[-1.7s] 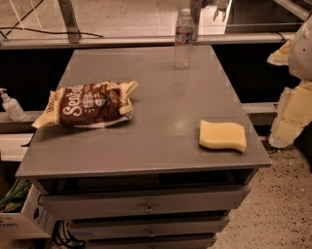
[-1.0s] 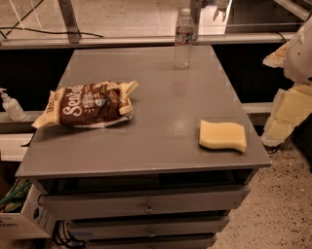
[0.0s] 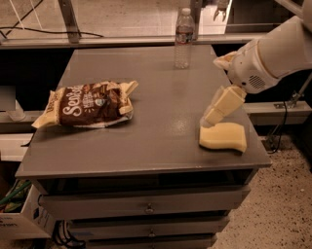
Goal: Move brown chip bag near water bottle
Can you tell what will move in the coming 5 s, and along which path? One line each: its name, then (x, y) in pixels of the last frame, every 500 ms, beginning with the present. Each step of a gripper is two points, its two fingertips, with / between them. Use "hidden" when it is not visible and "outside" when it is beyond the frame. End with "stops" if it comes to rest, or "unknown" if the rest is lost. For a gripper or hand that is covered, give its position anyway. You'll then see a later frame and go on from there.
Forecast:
brown chip bag: (88, 105) (88, 105) (88, 105) (88, 105) (88, 105) (88, 105) (88, 105) (83, 105) (72, 107) (68, 109) (75, 107)
robot gripper: (204, 124)/(214, 62) (193, 122)/(206, 62) (182, 120)/(197, 63) (163, 121)/(179, 68) (143, 122)/(161, 73) (139, 123)/(157, 74) (124, 127)/(142, 77) (108, 127)/(125, 83) (97, 122)/(110, 94) (97, 117)/(107, 99) (104, 110)/(113, 95)

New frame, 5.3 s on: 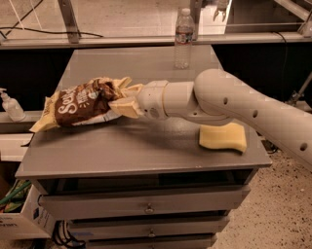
brown chip bag: (82, 103) (109, 93) (134, 86) (151, 84) (155, 82) (170, 79) (180, 77) (185, 76) (187, 72) (188, 69) (189, 70)
robot gripper: (110, 104)/(118, 90) (131, 86)/(140, 76) (154, 78)/(163, 69) (171, 77)/(181, 69) (175, 75)/(184, 68) (188, 73)/(198, 66) (199, 74)/(209, 68) (204, 76)/(214, 69) (205, 72)/(215, 66) stops

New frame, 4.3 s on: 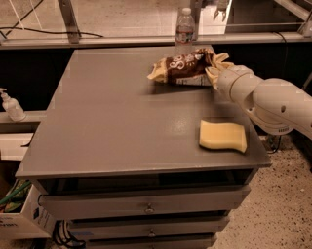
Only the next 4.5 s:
robot gripper: (206, 69)/(215, 62) (206, 71)/(216, 64) (207, 73)/(217, 66) (205, 77)/(220, 66) (192, 89)/(234, 61) (193, 91)/(243, 58) (198, 90)/(250, 54) (194, 94)/(242, 56) (191, 97)/(235, 57) (203, 96)/(240, 48)

